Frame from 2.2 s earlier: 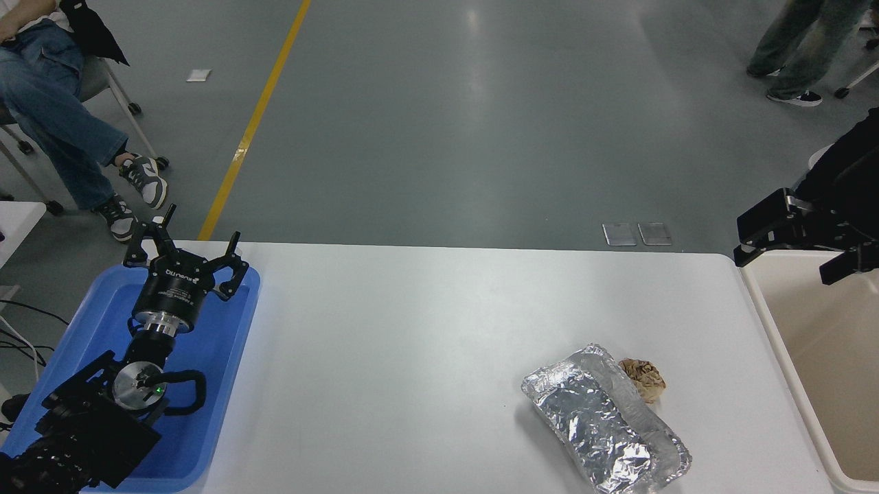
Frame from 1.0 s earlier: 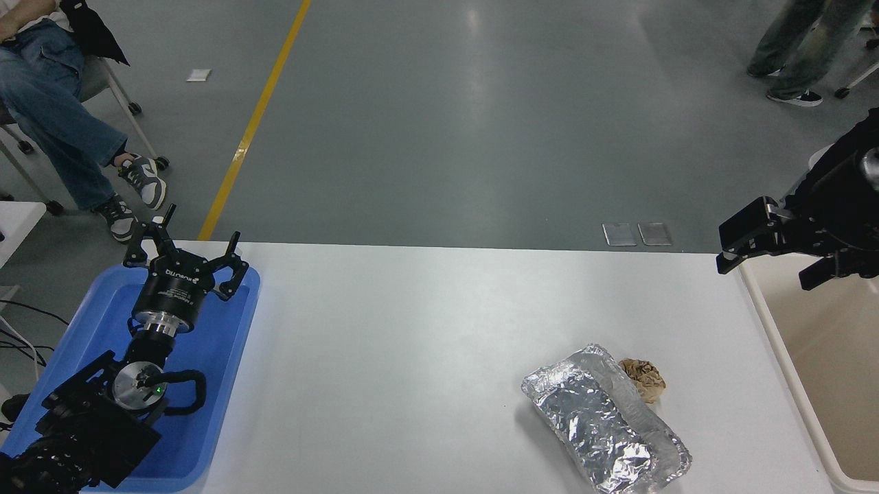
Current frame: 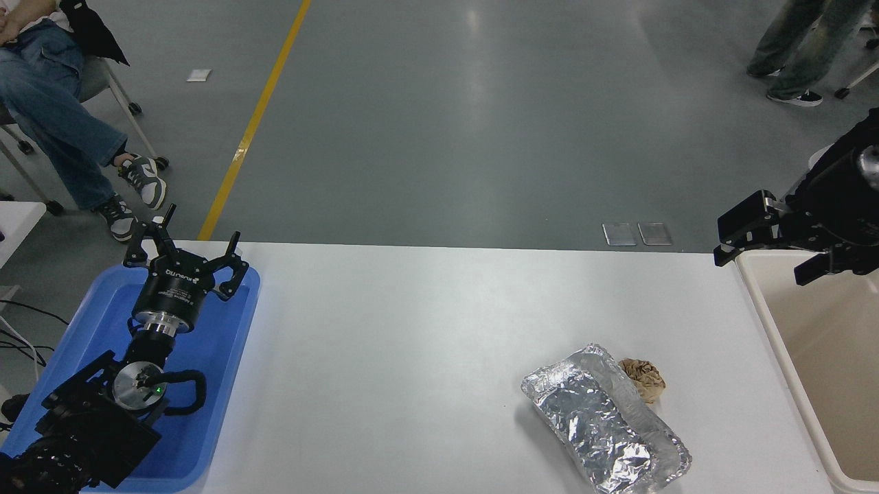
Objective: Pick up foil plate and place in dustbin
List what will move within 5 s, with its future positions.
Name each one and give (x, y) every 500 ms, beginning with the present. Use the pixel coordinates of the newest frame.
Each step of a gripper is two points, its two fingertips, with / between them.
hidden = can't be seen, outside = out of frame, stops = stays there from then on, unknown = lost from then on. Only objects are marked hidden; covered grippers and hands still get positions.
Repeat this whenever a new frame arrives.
silver foil plate: (606, 420) (606, 420) (606, 420) (606, 420) (606, 420) (607, 421) (612, 416) (624, 399) (638, 380) (667, 298) (693, 238)
robot's right gripper: (724, 262)/(801, 279) (686, 302)/(754, 309) (659, 360)/(716, 350) (643, 397)/(695, 383) (625, 421)/(673, 407) (620, 421)/(636, 416) (632, 409)/(632, 409) (643, 401)/(643, 401) (664, 377)/(664, 377) (700, 298)/(700, 298) (730, 226)/(730, 226)

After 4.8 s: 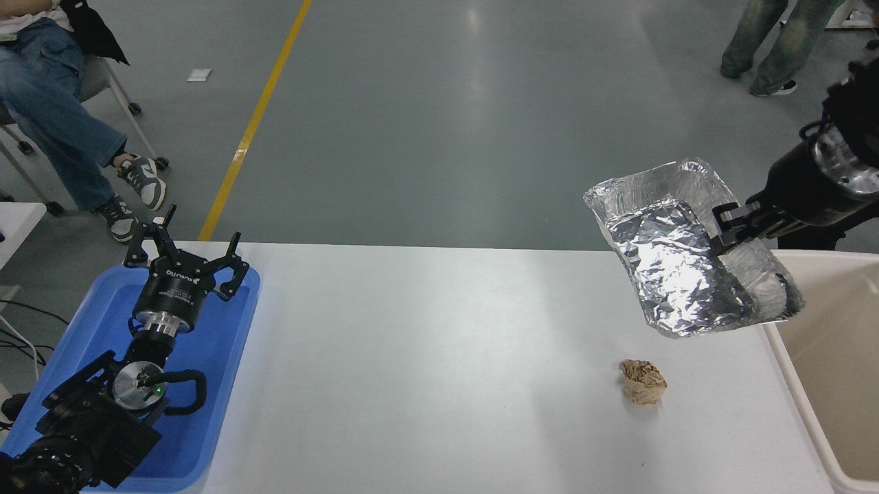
silver foil plate: (689, 250) (699, 217) (723, 216) (813, 195) (878, 227) (878, 309) (871, 378) (839, 405) hidden hidden hidden
robot's right gripper: (723, 244)/(723, 244) (734, 217)/(734, 217) (746, 224)/(746, 224) (861, 204)/(861, 204) outside outside outside outside outside (812, 181)/(860, 220) (730, 184)/(784, 212)

